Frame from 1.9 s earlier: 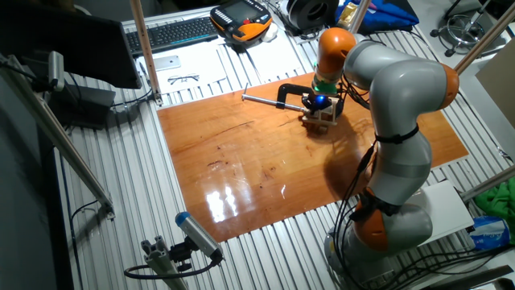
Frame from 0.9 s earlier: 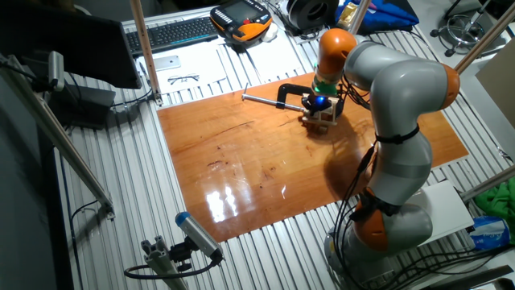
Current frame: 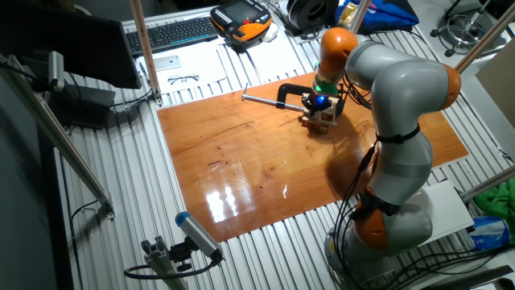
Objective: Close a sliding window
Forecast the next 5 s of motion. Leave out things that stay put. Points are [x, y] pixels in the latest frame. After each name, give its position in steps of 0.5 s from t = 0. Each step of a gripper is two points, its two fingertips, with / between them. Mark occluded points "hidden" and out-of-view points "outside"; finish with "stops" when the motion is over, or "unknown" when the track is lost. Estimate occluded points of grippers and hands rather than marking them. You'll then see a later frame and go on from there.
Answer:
gripper: [311, 113]/[311, 113] [311, 107]/[311, 107] [312, 105]/[312, 105] [312, 105]/[312, 105] [312, 106]/[312, 106] [312, 107]/[312, 107] [312, 108]/[312, 108] [312, 108]/[312, 108] [312, 108]/[312, 108] [313, 106]/[313, 106] [321, 103]/[321, 103]

